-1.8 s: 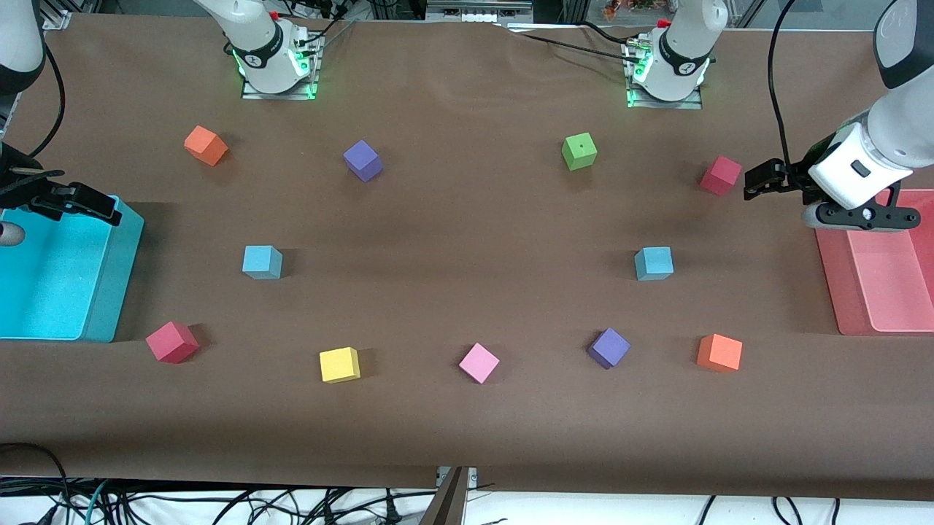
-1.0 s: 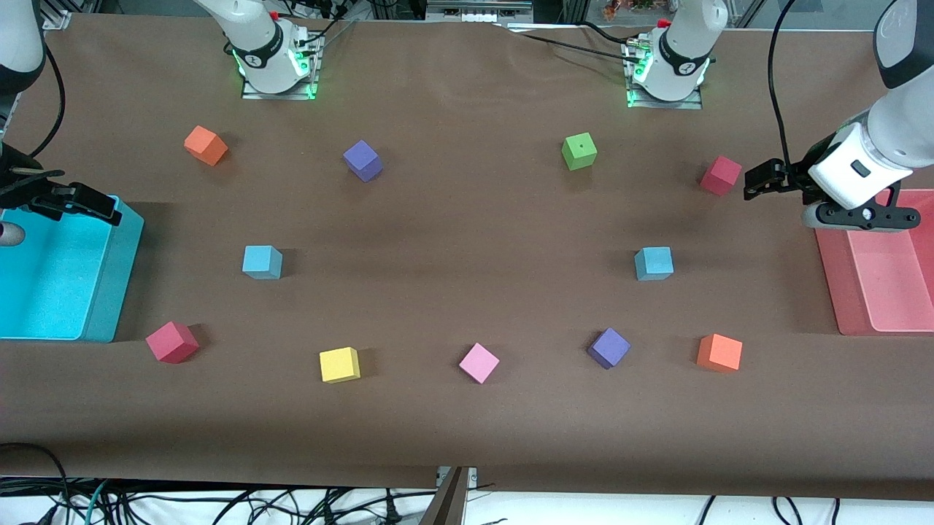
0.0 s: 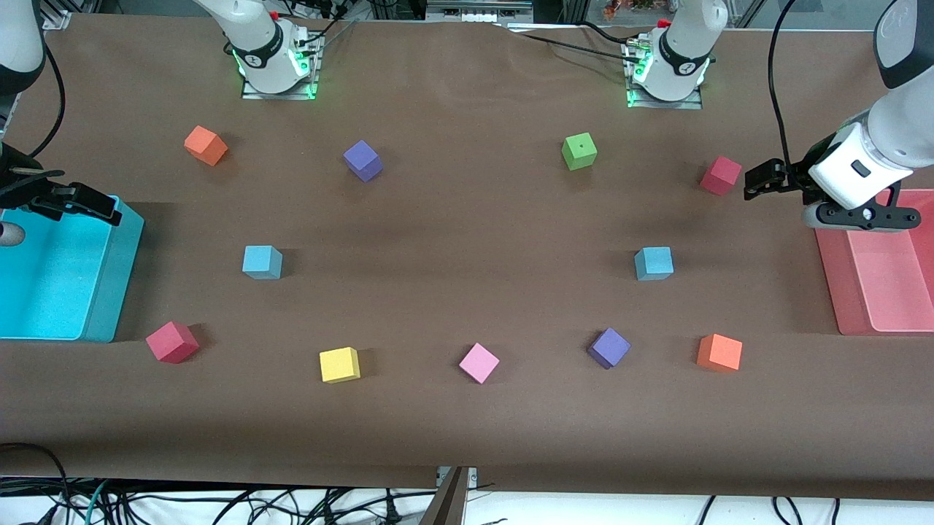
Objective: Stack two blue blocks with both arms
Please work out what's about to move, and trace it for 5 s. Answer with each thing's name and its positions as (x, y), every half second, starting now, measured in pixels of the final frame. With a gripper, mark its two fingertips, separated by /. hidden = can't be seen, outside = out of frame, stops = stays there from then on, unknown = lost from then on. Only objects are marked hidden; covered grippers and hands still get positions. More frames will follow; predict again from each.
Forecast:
robot's right gripper: (64, 216)/(117, 220) (64, 216)/(117, 220) (64, 216)/(117, 221) (65, 217)/(118, 221) (68, 217)/(121, 222) (132, 243)/(181, 244) (188, 263)/(231, 264) (219, 259)/(258, 260) (233, 252)/(271, 253) (242, 260)/(279, 260) (251, 263)/(273, 263)

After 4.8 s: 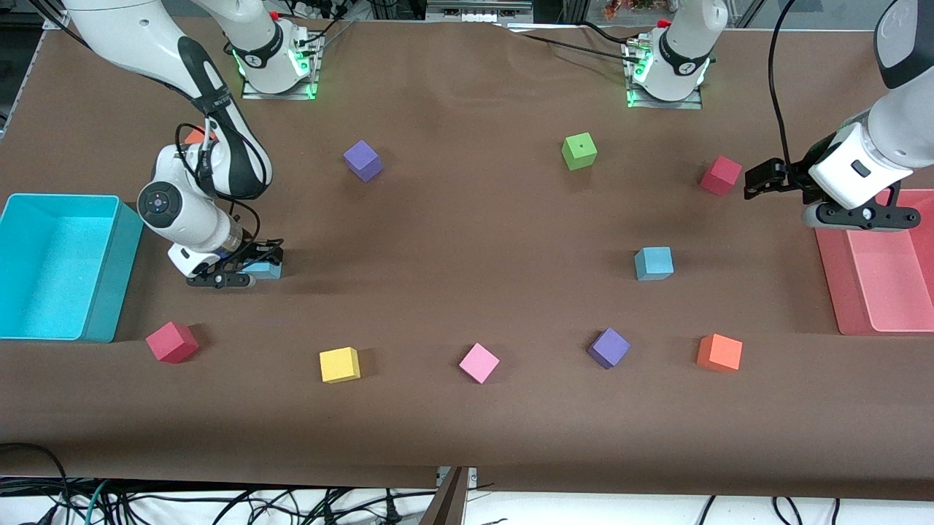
light blue block: (263, 262) (287, 266) (321, 265) (385, 251) (450, 236) (475, 230) (482, 228) stops
robot's right gripper: (247, 262)/(276, 262) (255, 267)/(278, 266) (308, 263)/(331, 262) (394, 240)/(416, 239) (447, 230)/(469, 231) (467, 228)/(488, 229) (471, 227)/(493, 228) (466, 228)/(503, 229) (470, 230)/(509, 226) (466, 235)/(502, 221) (452, 235)/(480, 208)

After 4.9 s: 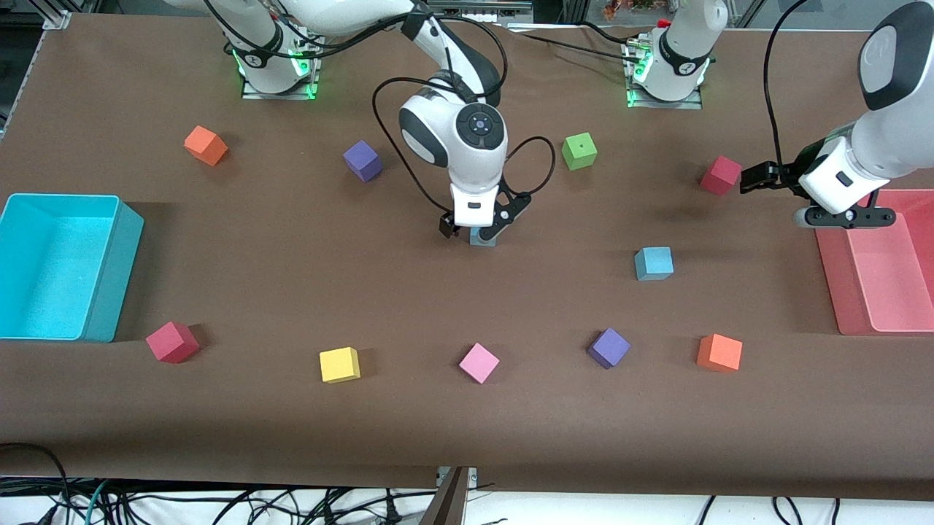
light blue block: (654, 262) (654, 262) (654, 262) (654, 262) (654, 262) (654, 262) (654, 263) (643, 260) (602, 246) (560, 236) (518, 227)
robot's left gripper: (742, 188)/(791, 189) (714, 202)/(759, 204) (683, 210)/(727, 213) (671, 223)/(712, 226) (649, 247)/(688, 250) (641, 259)/(678, 263) (639, 262)/(668, 264) (641, 262)/(665, 263) (576, 236)/(600, 236) (510, 221)/(535, 221) (490, 217)/(514, 219)

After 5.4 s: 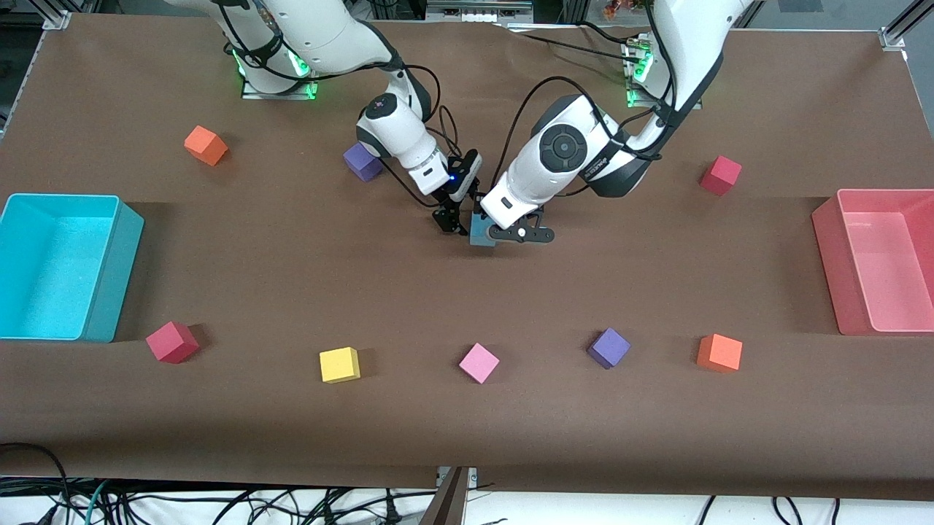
robot's left gripper: (483, 214)/(507, 216) (475, 215)/(498, 217) (471, 214)/(501, 217) (467, 215)/(505, 219) (472, 223)/(512, 225) (536, 229)/(579, 231) (626, 223)/(673, 226) (710, 192)/(764, 193) (747, 187)/(801, 186) (756, 172)/(814, 172) (757, 171)/(814, 170)
robot's right gripper: (466, 234)/(480, 206) (465, 234)/(480, 206) (465, 234)/(480, 206) (465, 234)/(480, 206) (465, 234)/(480, 206) (465, 234)/(480, 206) (462, 232)/(477, 204) (426, 209)/(444, 178) (319, 194)/(350, 165) (210, 206)/(257, 182) (132, 226)/(186, 210)

